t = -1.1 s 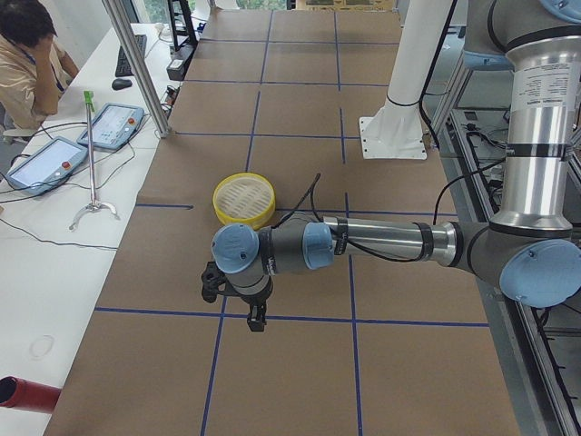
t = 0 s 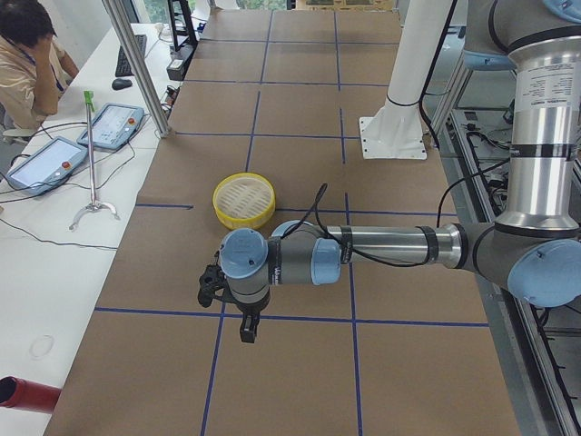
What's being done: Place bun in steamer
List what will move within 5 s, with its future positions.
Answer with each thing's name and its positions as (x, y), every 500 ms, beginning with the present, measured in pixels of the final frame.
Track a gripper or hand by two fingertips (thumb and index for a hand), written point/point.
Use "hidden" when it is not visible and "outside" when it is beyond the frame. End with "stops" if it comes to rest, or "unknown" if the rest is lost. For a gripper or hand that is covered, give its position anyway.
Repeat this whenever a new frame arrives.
small white bun: hidden hidden hidden hidden (291, 244) (291, 244) (291, 244) (289, 240) (281, 220) (272, 200) (265, 194)
black robot gripper: (247, 342)/(250, 332) (242, 337)/(245, 328) (254, 308)/(256, 301) (268, 276)/(270, 270) (278, 255)/(280, 249) (281, 253)/(283, 247) (284, 251)/(286, 246) (285, 245)/(287, 240) (276, 226)/(278, 220) (268, 206)/(270, 200) (262, 200)/(263, 195)
human hand: (43, 34)/(50, 25) (48, 28)/(47, 18) (48, 29)/(45, 20) (48, 31)/(44, 23) (48, 33)/(46, 26) (50, 35)/(51, 32) (53, 37)/(57, 38) (53, 38)/(58, 42) (45, 38)/(44, 40) (37, 38)/(29, 39) (33, 38)/(23, 38)

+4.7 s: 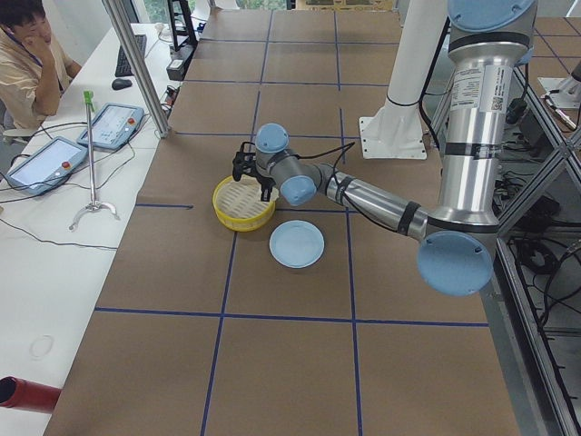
small white bun: (270, 193) (263, 195) (257, 196) (251, 197) stops
black robot gripper: (265, 200)/(267, 194) (260, 201)/(262, 195) (255, 202)/(257, 196) (248, 203)/(249, 197) (230, 203)/(232, 197) (229, 241)/(231, 235) (233, 291)/(235, 284) (240, 330)/(242, 322) (256, 334)/(258, 326) (259, 333)/(261, 324) (259, 330)/(261, 322)
human hand: (35, 38)/(25, 38) (33, 38)/(23, 38) (31, 38)/(21, 38) (30, 38)/(19, 37) (31, 37)/(20, 36) (31, 38)/(20, 37) (31, 39)/(20, 38) (32, 40)/(22, 39) (37, 43)/(31, 45) (53, 63)/(54, 66) (70, 85)/(78, 87)

